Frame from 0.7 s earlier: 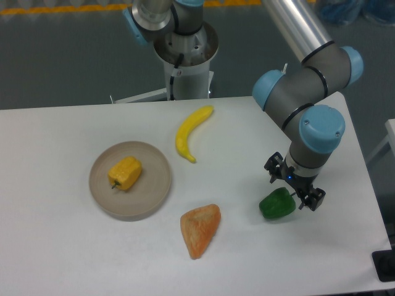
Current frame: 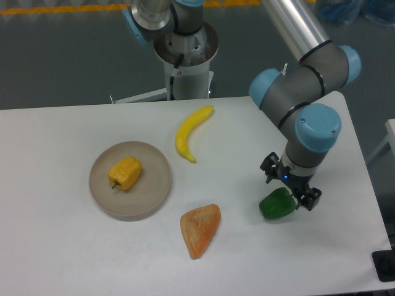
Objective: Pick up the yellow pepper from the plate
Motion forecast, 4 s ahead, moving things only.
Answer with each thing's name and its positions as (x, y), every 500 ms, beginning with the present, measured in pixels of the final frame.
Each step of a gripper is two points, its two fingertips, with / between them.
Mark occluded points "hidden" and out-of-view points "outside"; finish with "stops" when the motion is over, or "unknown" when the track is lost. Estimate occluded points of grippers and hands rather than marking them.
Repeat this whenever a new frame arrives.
yellow pepper: (125, 173) (125, 173) (125, 173) (125, 173) (125, 174) (137, 179) (191, 189) (241, 192) (281, 194)
gripper: (300, 205)/(273, 181) (225, 193)/(200, 170) (155, 171)/(131, 151) (143, 176)/(116, 160) (140, 177)/(112, 163) (132, 175)/(132, 175) (207, 187)/(207, 187) (272, 186)/(272, 186) (287, 192)/(287, 192)

